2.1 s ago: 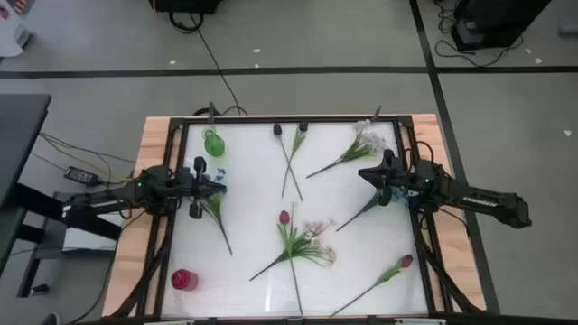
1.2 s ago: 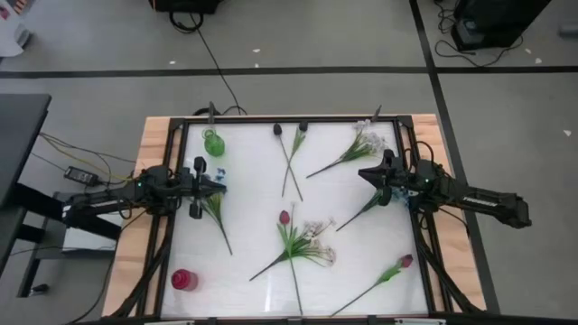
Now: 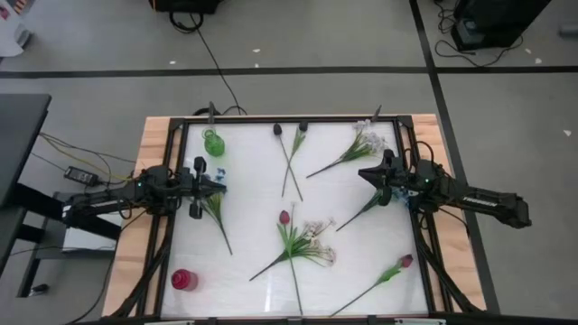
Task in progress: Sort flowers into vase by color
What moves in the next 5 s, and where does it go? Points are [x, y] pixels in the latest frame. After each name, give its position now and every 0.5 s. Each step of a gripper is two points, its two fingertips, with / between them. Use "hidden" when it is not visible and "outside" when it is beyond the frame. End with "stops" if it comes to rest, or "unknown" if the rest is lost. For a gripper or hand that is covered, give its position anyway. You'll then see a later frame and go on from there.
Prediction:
robot's left gripper: [226, 188]/[226, 190] [226, 188]/[226, 190] [225, 179]/[226, 180] [224, 176]/[224, 177] [221, 163]/[221, 163] [228, 165]/[228, 165] [232, 185]/[233, 185] [223, 206]/[224, 206] [210, 210]/[222, 208] [209, 212]/[220, 210] [212, 212]/[217, 211]

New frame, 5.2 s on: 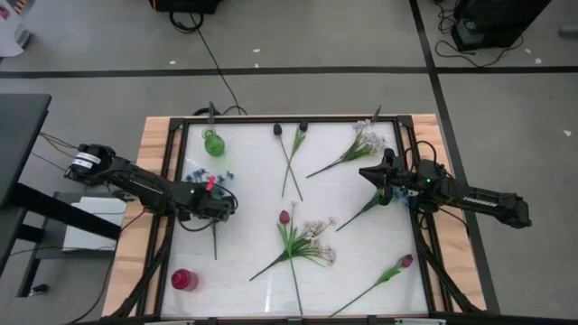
blue flower bunch: [210, 208] [232, 196] [255, 158] [252, 106] [216, 74] [198, 82] [192, 92] [191, 101] [191, 107] [195, 112] [198, 115]
robot's left gripper: [215, 212]/[216, 212] [235, 210]/[236, 210] [258, 169]/[258, 169] [250, 122]/[250, 122] [222, 88]/[223, 88] [209, 97]/[210, 97] [203, 101]/[203, 101] [205, 111]/[206, 111] [197, 108]/[207, 111] [203, 112]/[213, 115] [199, 121]/[209, 124]

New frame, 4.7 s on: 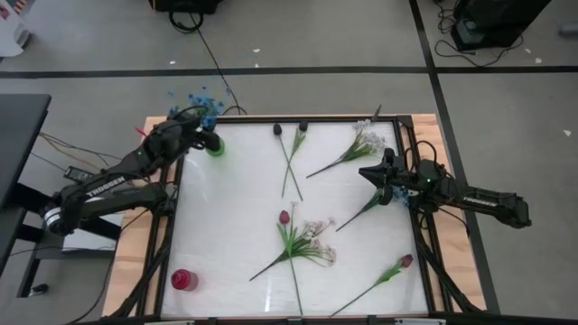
red tulip: [291, 258] [291, 258] [291, 258] [291, 258] [291, 258] [291, 258] [291, 258] [289, 257] [283, 253] [276, 229] [254, 190]
robot's left gripper: [206, 116]/[216, 121] [203, 129]/[212, 133] [208, 152]/[214, 155] [240, 165]/[245, 169] [261, 193]/[267, 195] [270, 221]/[277, 224] [285, 232]/[292, 231] [282, 235]/[289, 234] [287, 233]/[287, 233] [281, 213]/[281, 213] [272, 175]/[272, 176]

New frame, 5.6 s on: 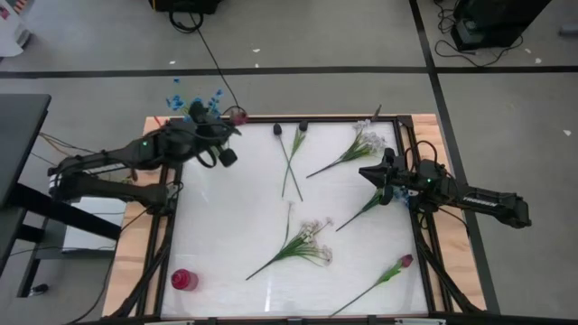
red tulip: [228, 142] [214, 122] [209, 115] [210, 114] [215, 121] [218, 129] stops
robot's left gripper: [237, 121]/[237, 122] [217, 104]/[218, 105] [211, 104]/[212, 104] [206, 104]/[208, 105] [199, 106]/[208, 110] [199, 114]/[213, 121] [194, 109]/[209, 118] [195, 109]/[208, 119] [224, 145]/[233, 155] [262, 169]/[269, 181] [293, 185]/[301, 196]

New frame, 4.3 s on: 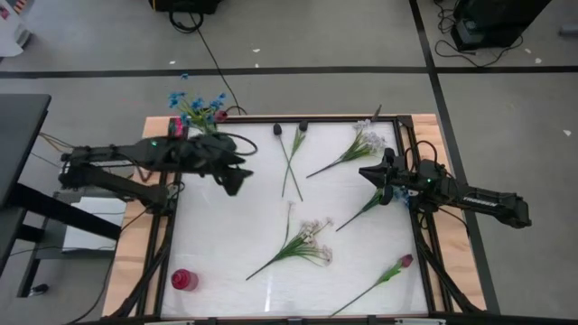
robot's left gripper: [246, 161]/[253, 173] [279, 174]/[287, 185] [307, 207]/[312, 219] [302, 223]/[307, 237] [301, 230]/[306, 242] [301, 212]/[305, 225] [284, 194]/[289, 206] [280, 185]/[284, 197] [270, 183]/[273, 195] stops
robot's right gripper: [360, 171]/[360, 169] [360, 171]/[360, 168] [360, 171]/[360, 168] [360, 171]/[360, 168] [364, 169]/[364, 167] [386, 153]/[383, 153] [354, 183]/[353, 184] [333, 192]/[333, 194] [359, 232]/[361, 233] [364, 209]/[371, 214] [364, 205]/[372, 210]

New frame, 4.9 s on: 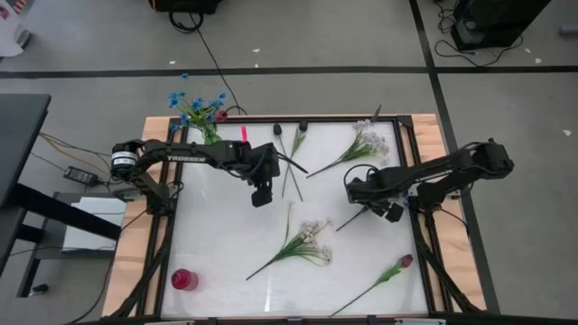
light blue flower bunch: [377, 200] [363, 191] [341, 168] [319, 145] [318, 146] [314, 143] [295, 128] [271, 114] [256, 111] [228, 105] [200, 98]
robot's left gripper: [268, 181]/[271, 194] [266, 183]/[268, 195] [283, 183]/[285, 193] [313, 158]/[312, 168] [316, 154]/[314, 161] [315, 156]/[315, 156] [294, 135]/[294, 136] [267, 128]/[267, 128] [259, 125]/[259, 126] [225, 115]/[225, 115] [196, 114]/[197, 114]
robot's right gripper: [363, 204]/[372, 210] [357, 203]/[359, 204] [333, 179]/[333, 179] [319, 164]/[319, 164] [316, 167]/[316, 166] [316, 168]/[317, 165] [333, 155]/[335, 151] [359, 142]/[361, 138] [370, 155]/[370, 150] [373, 158]/[373, 153] [373, 158]/[373, 153]

